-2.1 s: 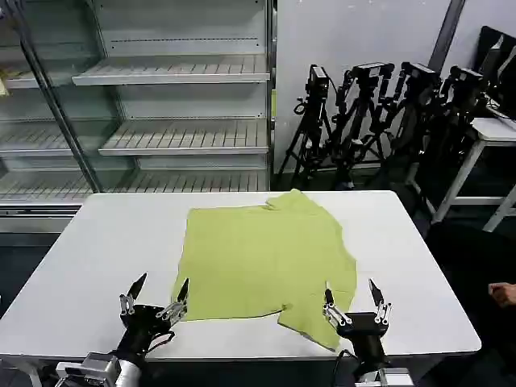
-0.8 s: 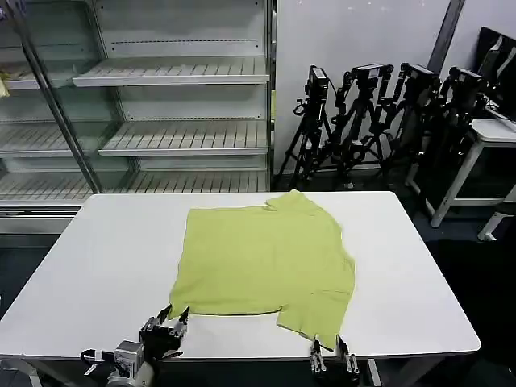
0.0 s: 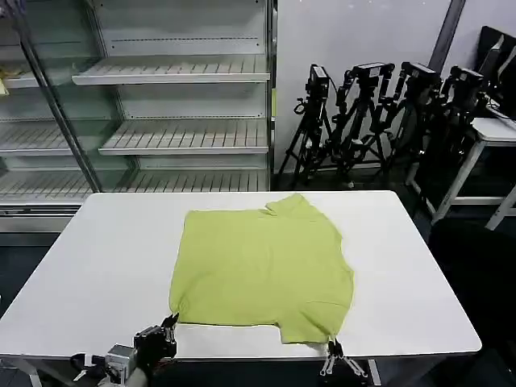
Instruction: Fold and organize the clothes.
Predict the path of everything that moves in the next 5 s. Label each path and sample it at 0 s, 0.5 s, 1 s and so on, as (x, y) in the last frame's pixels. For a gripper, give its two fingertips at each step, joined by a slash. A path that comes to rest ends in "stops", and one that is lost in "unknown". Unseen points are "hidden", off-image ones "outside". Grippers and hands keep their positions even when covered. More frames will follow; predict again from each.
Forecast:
lime green T-shirt: (265, 268) (266, 262) (266, 260) (267, 258) (266, 257) (265, 254) (264, 252) (263, 253) (262, 254) (260, 261) (259, 273)
robot's left gripper: (176, 313)/(176, 313) (168, 292)/(169, 292) (177, 287)/(177, 287) (187, 280)/(187, 280) (188, 270)/(189, 271) (184, 262)/(186, 263) (167, 264)/(195, 271) (162, 273)/(183, 278) (176, 281)/(177, 281) (175, 286)/(176, 286) (175, 297)/(176, 297)
robot's right gripper: (335, 323)/(335, 323) (352, 295)/(352, 295) (344, 274)/(344, 274) (334, 261)/(334, 261) (328, 251)/(328, 251) (321, 250)/(321, 250) (308, 258)/(334, 251) (316, 272)/(344, 267) (328, 286)/(328, 286) (329, 290)/(329, 290) (337, 299)/(337, 299)

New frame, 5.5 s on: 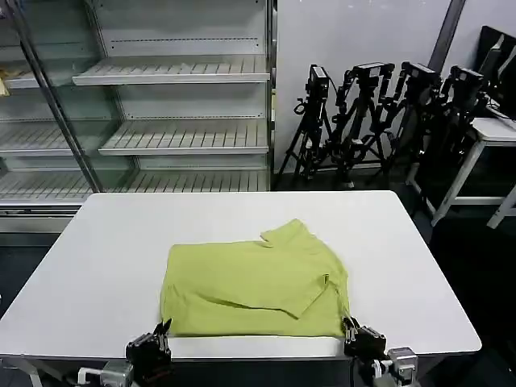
lime green T-shirt: (258, 285) (257, 289) (257, 292) (256, 296) (256, 296) (256, 296) (256, 296) (256, 295) (255, 294) (255, 294) (256, 300)
robot's left gripper: (169, 324)/(170, 324) (144, 327)/(178, 333) (143, 301)/(175, 306) (159, 273)/(187, 278) (167, 254)/(194, 258) (166, 246)/(192, 249) (178, 252)/(178, 252) (179, 254)/(179, 254) (176, 248)/(176, 248) (171, 243)/(172, 243) (168, 253)/(169, 253)
robot's right gripper: (340, 316)/(340, 316) (331, 310)/(362, 304) (334, 283)/(364, 276) (316, 251)/(343, 246) (295, 232)/(319, 228) (286, 226)/(309, 222) (296, 227)/(296, 227) (294, 228)/(294, 228) (300, 218)/(300, 218) (313, 216)/(313, 216) (330, 235)/(330, 235)

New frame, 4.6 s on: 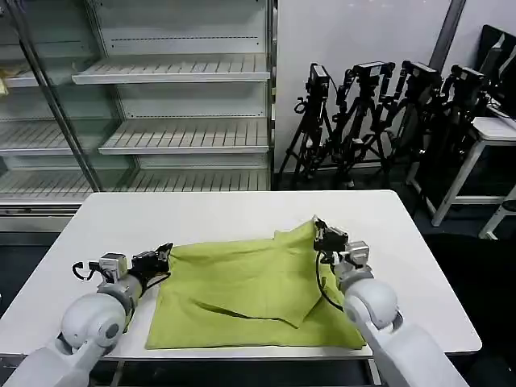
lime green T-shirt: (255, 293) (256, 301) (258, 309) (257, 311) (256, 312) (256, 312) (257, 312) (258, 312) (206, 305) (179, 292) (210, 298)
robot's left gripper: (171, 244)/(172, 244) (167, 257)/(168, 257) (171, 282)/(171, 282) (155, 294)/(183, 302) (150, 286)/(180, 291) (170, 302)/(175, 302) (182, 305)/(183, 305) (176, 305)/(177, 305) (124, 279)/(125, 279) (109, 250)/(110, 250) (185, 264)/(186, 264)
robot's right gripper: (316, 219)/(316, 219) (334, 241)/(334, 241) (340, 273)/(340, 273) (320, 297)/(349, 291) (320, 299)/(349, 293) (322, 301)/(352, 295) (327, 300)/(359, 294) (333, 294)/(365, 289) (336, 289)/(369, 284) (342, 285)/(375, 280) (343, 286)/(376, 280)

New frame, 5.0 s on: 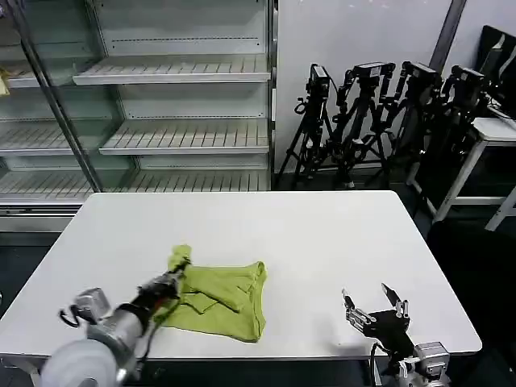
lime green T-shirt: (210, 298) (216, 299) (221, 300) (223, 300) (223, 300) (224, 300) (226, 300) (219, 296) (174, 277) (128, 259) (148, 260)
robot's left gripper: (185, 264)/(186, 264) (231, 275)/(240, 274) (236, 272)/(262, 271) (202, 274)/(228, 271) (171, 281)/(195, 275) (194, 287)/(195, 287) (199, 289)/(200, 288) (197, 285)/(197, 285) (127, 254)/(128, 253) (97, 225)/(98, 225) (173, 255)/(174, 256)
robot's right gripper: (343, 286)/(376, 280) (343, 286)/(376, 281) (344, 285)/(377, 280) (339, 284)/(372, 278) (338, 283)/(371, 277) (343, 282)/(377, 276) (346, 282)/(380, 278) (347, 282)/(382, 277) (343, 276)/(378, 271) (342, 272)/(376, 267) (345, 273)/(379, 266)

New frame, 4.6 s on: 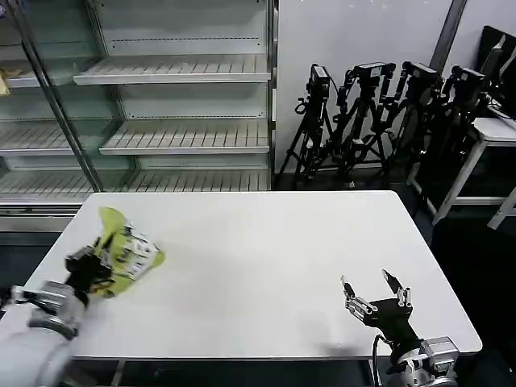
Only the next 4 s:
lime green T-shirt: (119, 255) (155, 262) (191, 269) (216, 275) (223, 278) stops
robot's left gripper: (110, 233)/(111, 233) (185, 260)/(186, 260) (225, 272)/(226, 272) (244, 264)/(272, 269) (227, 263)/(256, 265) (176, 267)/(207, 268) (126, 257)/(163, 258) (118, 255)/(156, 258) (120, 258)/(159, 261)
robot's right gripper: (342, 273)/(376, 267) (344, 273)/(379, 267) (345, 274)/(380, 267) (346, 272)/(382, 265) (344, 267)/(380, 261) (343, 265)/(378, 259) (344, 262)/(381, 258) (348, 256)/(386, 252) (350, 251)/(389, 247)

